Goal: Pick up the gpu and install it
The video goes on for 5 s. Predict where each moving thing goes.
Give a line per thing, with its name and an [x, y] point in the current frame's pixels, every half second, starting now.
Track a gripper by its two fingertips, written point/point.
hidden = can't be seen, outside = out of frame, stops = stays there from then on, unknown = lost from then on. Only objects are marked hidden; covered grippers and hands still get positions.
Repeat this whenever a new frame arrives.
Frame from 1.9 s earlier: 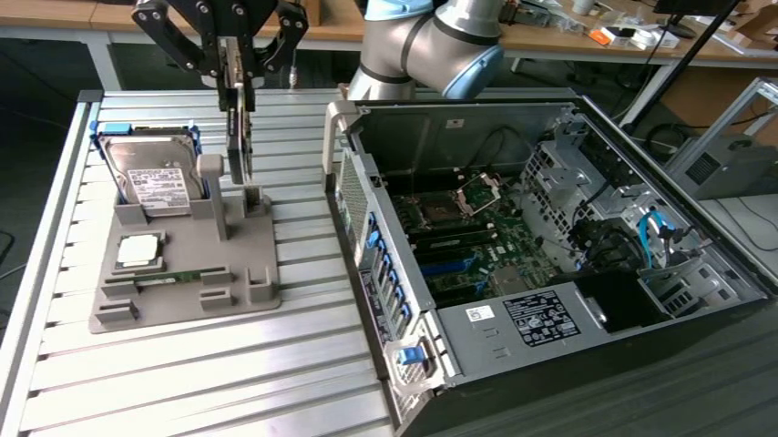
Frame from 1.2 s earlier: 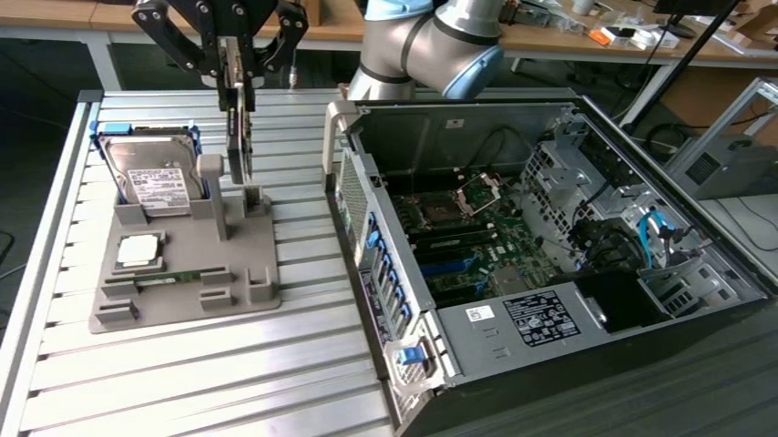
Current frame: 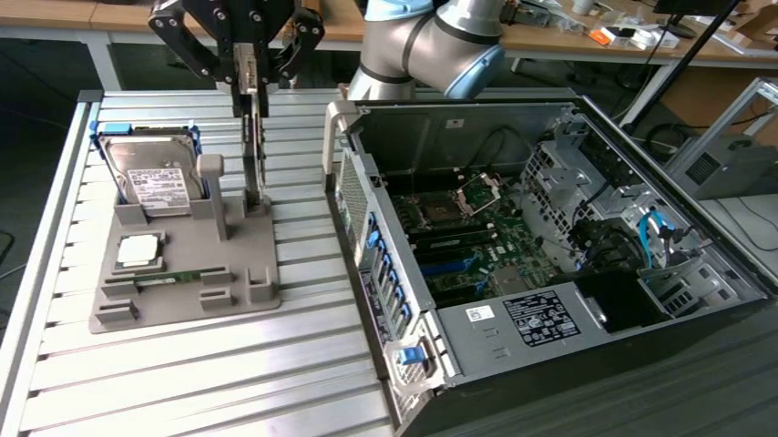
graphics card: [252, 127] [258, 129] [265, 130] [270, 131] [275, 132] [281, 133] [287, 134] [294, 134] [301, 134] [308, 135] [315, 136]
gripper: [259, 109]/[241, 109] [266, 110]/[247, 110] [272, 111]/[254, 111] [277, 112]/[259, 112] [282, 112]/[264, 112] [287, 112]/[269, 112] [292, 113]/[274, 112] [298, 113]/[280, 113] [306, 113]/[288, 113] [312, 114]/[295, 114] [320, 115]/[303, 115]

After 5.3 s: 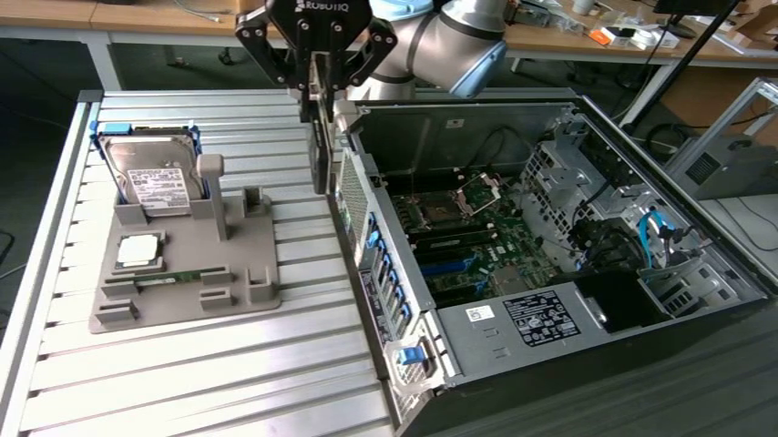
graphics card: [320, 136] [325, 137] [329, 139] [336, 140] [342, 140] [347, 141] [353, 142] [359, 143] [365, 143] [371, 144] [377, 144]
gripper: [323, 115]/[306, 115] [328, 117]/[311, 117] [332, 120]/[315, 120] [337, 121]/[320, 121] [343, 122]/[326, 121] [349, 122]/[332, 122] [355, 122]/[338, 122] [361, 123]/[344, 123] [367, 123]/[350, 123] [373, 124]/[356, 124] [379, 124]/[363, 124]

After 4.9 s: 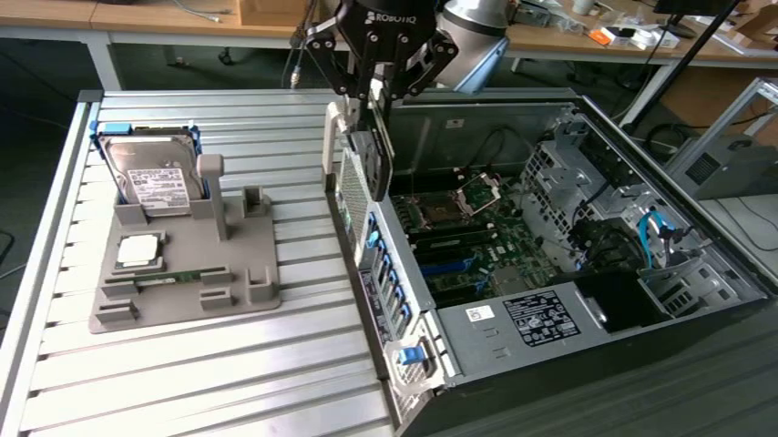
graphics card: [376, 144] [384, 145] [391, 146] [398, 147] [404, 147] [410, 147] [416, 148] [422, 148] [428, 148] [435, 148] [440, 148]
gripper: [377, 124]/[361, 124] [386, 125]/[370, 125] [394, 125]/[378, 125] [399, 126]/[383, 126] [405, 126]/[389, 126] [410, 126]/[394, 126] [416, 127]/[401, 127] [422, 127]/[407, 127] [428, 127]/[412, 127] [434, 127]/[419, 127] [439, 127]/[424, 127]

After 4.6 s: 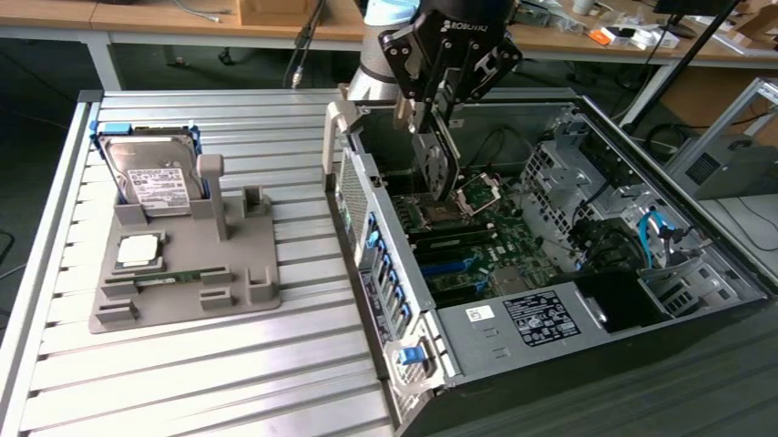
graphics card: [436, 148] [441, 148] [447, 148] [453, 148] [458, 149] [463, 149] [468, 150] [473, 151] [477, 151] [481, 152] [485, 153]
gripper: [435, 127]/[420, 127] [439, 127]/[425, 127] [444, 127]/[429, 127] [451, 127]/[437, 127] [457, 127]/[442, 128] [462, 128]/[447, 128] [465, 128]/[451, 128] [470, 128]/[456, 128] [474, 131]/[460, 131] [479, 132]/[465, 133] [484, 134]/[471, 134]

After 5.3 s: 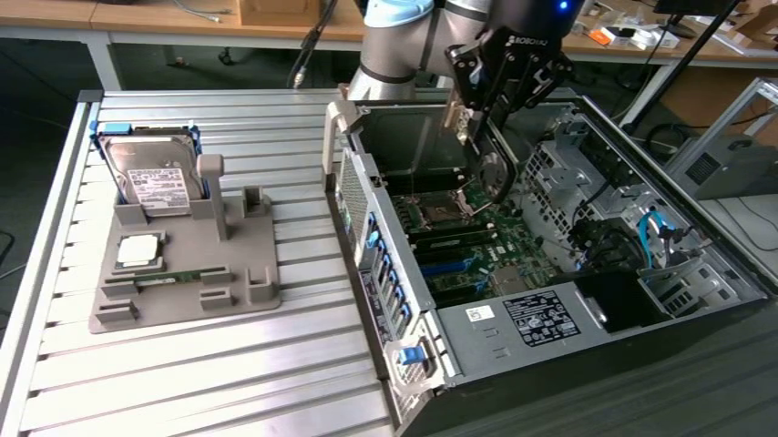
graphics card: [487, 153] [491, 154] [495, 155] [499, 156] [503, 157] [507, 158] [510, 158] [513, 159] [517, 160] [521, 161] [524, 161]
gripper: [487, 135]/[473, 135] [492, 136]/[478, 136] [496, 137]/[483, 137] [500, 138]/[486, 138] [503, 139]/[489, 139] [506, 140]/[493, 140] [510, 141]/[496, 141] [513, 142]/[500, 142] [517, 143]/[504, 143] stops

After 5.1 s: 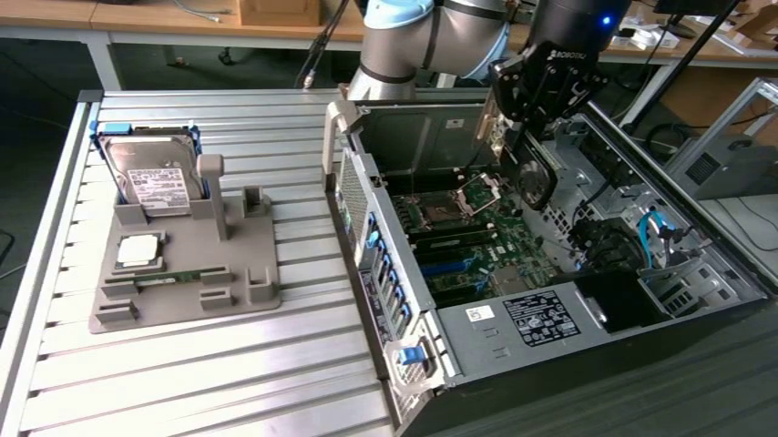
graphics card: [525, 161] [529, 163] [533, 164] [537, 165] [540, 166] [542, 167] [542, 168] [541, 167] [538, 166] stops
gripper: [524, 145]/[511, 145] [526, 145]/[514, 146] [531, 146]/[518, 147] [535, 148]/[523, 148] [541, 149]/[529, 149] [543, 152]/[531, 152] [542, 153]/[530, 154] [542, 153]/[530, 154] [541, 152]/[529, 153] [535, 146]/[524, 147] [534, 149]/[523, 150]

